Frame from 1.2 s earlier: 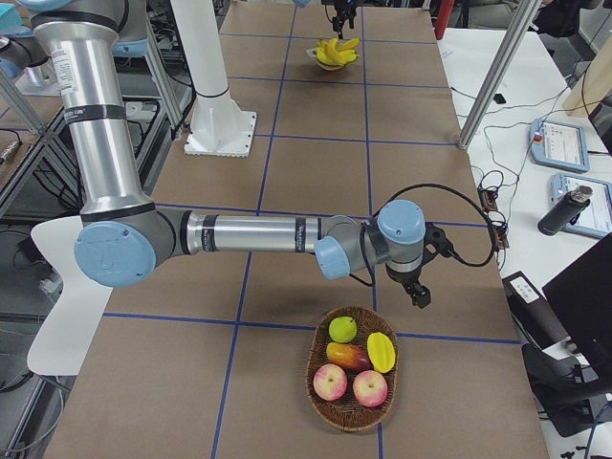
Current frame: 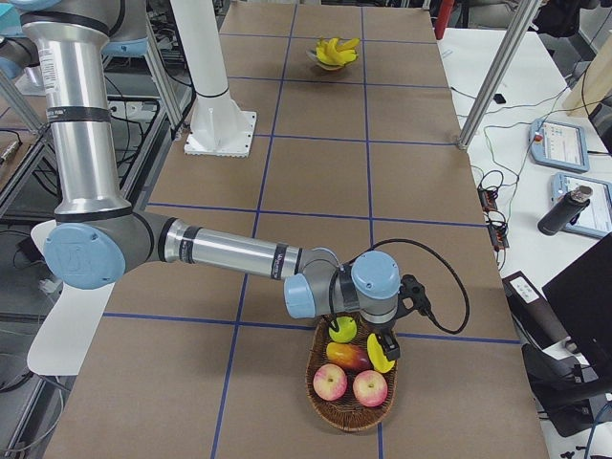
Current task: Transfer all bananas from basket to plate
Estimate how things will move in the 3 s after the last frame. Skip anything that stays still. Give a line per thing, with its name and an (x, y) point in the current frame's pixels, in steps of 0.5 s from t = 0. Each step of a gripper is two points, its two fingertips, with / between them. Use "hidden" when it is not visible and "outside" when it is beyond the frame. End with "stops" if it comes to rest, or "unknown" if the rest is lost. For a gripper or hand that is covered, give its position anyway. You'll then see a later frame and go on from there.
robot's left gripper: (345, 6)/(343, 15) (341, 0)/(340, 8) (336, 1)/(335, 8) (332, 2)/(331, 9) (330, 2)/(328, 10) stops
robot's right gripper: (372, 318)/(388, 351) (372, 318)/(389, 351) (372, 319)/(387, 353) (369, 306)/(379, 341) (361, 309)/(369, 345) (355, 312)/(362, 348) (352, 314)/(359, 350)

